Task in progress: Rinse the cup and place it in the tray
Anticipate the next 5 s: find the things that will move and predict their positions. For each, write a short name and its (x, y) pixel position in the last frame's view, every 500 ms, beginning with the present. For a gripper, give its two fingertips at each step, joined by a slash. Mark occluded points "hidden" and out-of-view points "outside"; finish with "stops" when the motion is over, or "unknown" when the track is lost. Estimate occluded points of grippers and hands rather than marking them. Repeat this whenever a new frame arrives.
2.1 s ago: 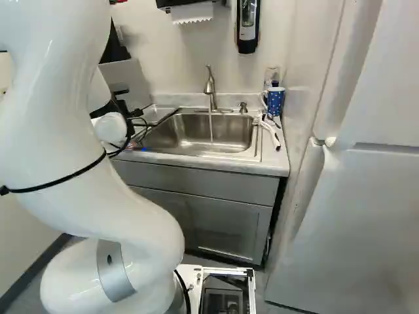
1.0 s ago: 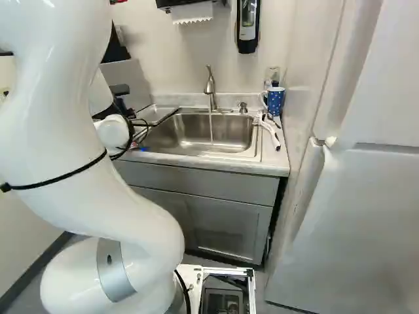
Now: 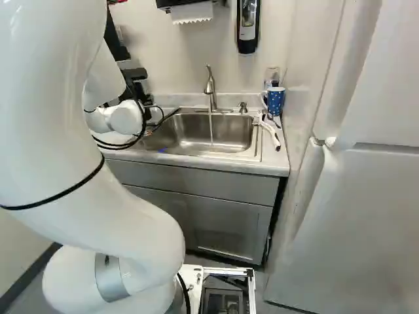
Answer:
dark blue cup: (141, 102) (152, 97) (162, 98) (173, 103) (183, 108) (193, 114) (203, 117) (209, 116) stops
black two-finger gripper: (132, 101)/(149, 100) (144, 97)/(160, 96) (154, 98)/(170, 96) (164, 102)/(181, 101) (175, 107)/(191, 106) (185, 112)/(201, 111) (195, 115)/(211, 114) (200, 114)/(217, 114) stops

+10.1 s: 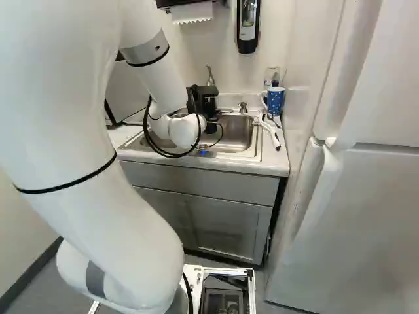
dark blue cup: (209, 116) (209, 116) (208, 116) (200, 116) (190, 115) (181, 110) (172, 105) (166, 102) stops
black two-finger gripper: (200, 114)/(217, 114) (200, 114)/(217, 114) (199, 114)/(216, 114) (192, 115)/(208, 114) (181, 114)/(198, 113) (172, 109)/(189, 107) (163, 104)/(180, 102) (158, 101)/(174, 100) (156, 100)/(172, 99) (156, 98)/(172, 101) (157, 96)/(171, 103)

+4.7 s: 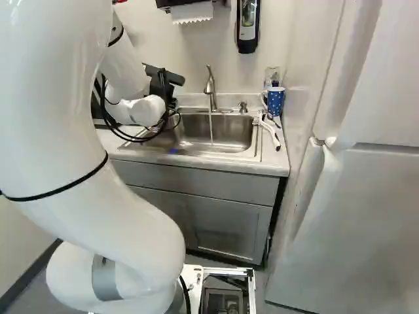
black two-finger gripper: (156, 97)/(172, 102) (157, 95)/(170, 104) (158, 94)/(169, 106) (159, 93)/(167, 107) (161, 92)/(166, 108) (164, 92)/(164, 108) (166, 93)/(162, 108) (166, 93)/(162, 108) (165, 93)/(162, 108) (164, 92)/(164, 108) (162, 92)/(165, 108)

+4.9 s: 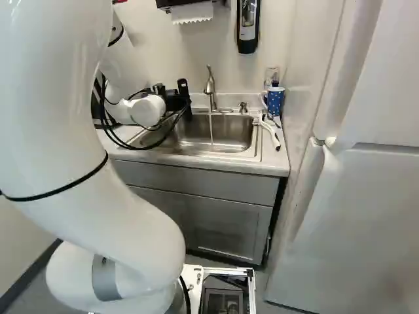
dark blue cup: (167, 101) (166, 101) (166, 101) (165, 101) (164, 101) (164, 100) (164, 100) (162, 100) (156, 100) (151, 101) (150, 104)
black two-finger gripper: (162, 92)/(165, 108) (160, 93)/(167, 107) (159, 94)/(168, 106) (158, 95)/(170, 104) (156, 96)/(172, 103) (156, 97)/(172, 101) (156, 99)/(172, 99) (153, 99)/(170, 98) (147, 99)/(163, 98) (143, 100)/(159, 99) (142, 103)/(158, 101)

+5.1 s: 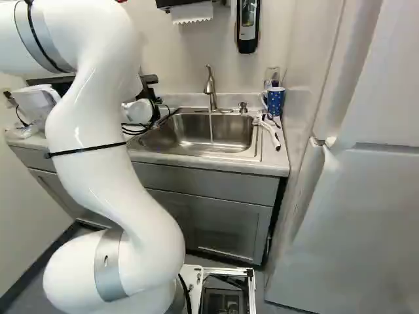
black two-finger gripper: (141, 103)/(158, 102) (140, 103)/(159, 102) (138, 101)/(161, 99) (137, 98)/(162, 96) (135, 93)/(161, 91) (136, 88)/(162, 86) (139, 83)/(166, 81) (143, 78)/(170, 76) (149, 71)/(176, 70) (158, 64)/(185, 63) (166, 60)/(192, 60)

